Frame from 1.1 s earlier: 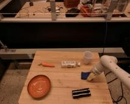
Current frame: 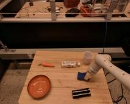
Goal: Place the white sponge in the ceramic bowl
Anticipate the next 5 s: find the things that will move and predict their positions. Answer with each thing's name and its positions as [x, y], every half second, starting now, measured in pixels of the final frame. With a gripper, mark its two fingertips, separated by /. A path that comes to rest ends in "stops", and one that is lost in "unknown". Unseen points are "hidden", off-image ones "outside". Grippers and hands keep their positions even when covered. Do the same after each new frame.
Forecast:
blue and white sponge: [83, 76] [83, 74] [77, 72] [75, 71] [71, 72] [68, 72] [63, 73] [58, 74] [53, 76] [48, 78] [45, 80]
robot's right gripper: [86, 75]/[86, 75] [86, 72]/[85, 73] [80, 70]/[80, 71] [77, 69]/[77, 70] [75, 69]/[75, 70] [71, 70]/[71, 71] [67, 70]/[67, 71] [61, 72]/[61, 73] [56, 73]/[56, 74] [52, 74]/[52, 75] [47, 75]/[48, 77]

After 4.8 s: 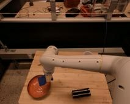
blue and white sponge: [45, 79] [44, 81] [42, 82] [41, 83] stops
robot's right gripper: [48, 75]/[48, 76] [46, 76]/[47, 77] [44, 77]/[44, 78] [43, 78]/[43, 79] [42, 78]/[43, 79] [42, 78]/[43, 79] [42, 78]/[43, 79] [43, 78]/[43, 79] [42, 77]/[43, 80] [42, 76]/[44, 81] [42, 75]/[45, 82]

